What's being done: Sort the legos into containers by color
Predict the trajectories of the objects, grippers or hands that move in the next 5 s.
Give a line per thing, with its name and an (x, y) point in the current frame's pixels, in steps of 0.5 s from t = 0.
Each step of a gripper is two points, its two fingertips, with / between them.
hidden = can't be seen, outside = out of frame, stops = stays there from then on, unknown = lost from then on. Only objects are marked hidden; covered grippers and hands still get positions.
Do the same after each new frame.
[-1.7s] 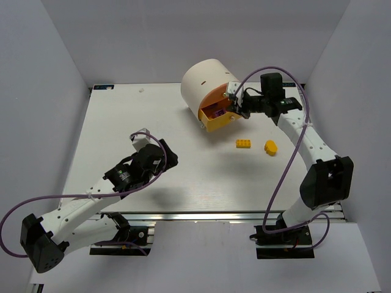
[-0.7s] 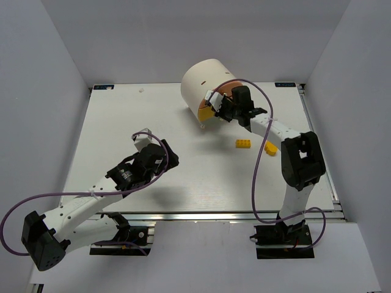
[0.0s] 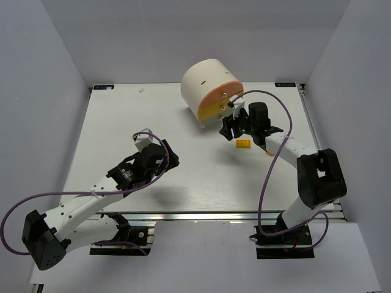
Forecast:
grey-green drawer: (217, 117) (217, 117) (217, 117) (220, 118) (224, 120) stops
yellow rectangular lego: (243, 143) (243, 143) (243, 143) (243, 143) (243, 143) (243, 143) (243, 143) (243, 142) (243, 141) (233, 129) hidden
robot's left gripper: (160, 164)/(177, 157) (159, 165)/(176, 157) (160, 166)/(178, 158) (162, 164)/(180, 157) (166, 163)/(184, 156) (166, 160)/(184, 154) (167, 160)/(184, 154) (167, 160)/(184, 154) (166, 160)/(184, 154) stops
robot's right gripper: (220, 132)/(229, 125) (221, 123)/(229, 125) (219, 118)/(224, 122) (220, 119)/(223, 120) (226, 126)/(233, 131) (231, 134)/(238, 130) (241, 146)/(245, 132) (244, 145)/(246, 132) (245, 147)/(245, 141) (237, 130)/(236, 123) (218, 116)/(218, 109)

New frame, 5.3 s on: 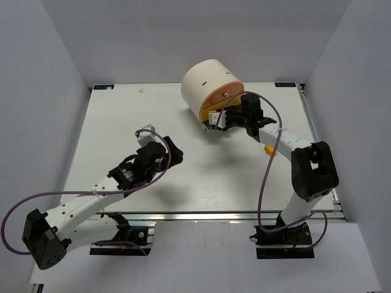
yellow rounded lego: (271, 148) (271, 148) (271, 148) (271, 148) (268, 147) (253, 139) (229, 121) (215, 109) (214, 115) hidden (219, 121)
robot's right gripper: (216, 118)/(216, 110) (217, 119)/(218, 110) (246, 126)/(256, 114) (257, 151)/(272, 144) (264, 155)/(277, 150) (253, 146)/(257, 138) (231, 119)/(230, 109) (224, 112)/(221, 102) (222, 120)/(220, 111) (224, 122)/(220, 109) (228, 122)/(228, 122)

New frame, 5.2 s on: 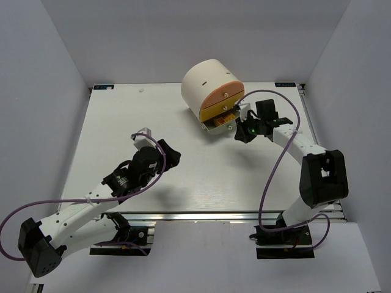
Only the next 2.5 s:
robot's left gripper: (165, 159)/(179, 153) (164, 162)/(179, 156) (164, 163)/(179, 156) (165, 163)/(180, 157) (166, 162)/(179, 156) (169, 153)/(187, 149)
robot's right gripper: (235, 138)/(235, 138) (236, 132)/(236, 132) (232, 123)/(233, 124) (227, 115)/(231, 120) (231, 122)/(240, 128) (242, 123)/(257, 120)

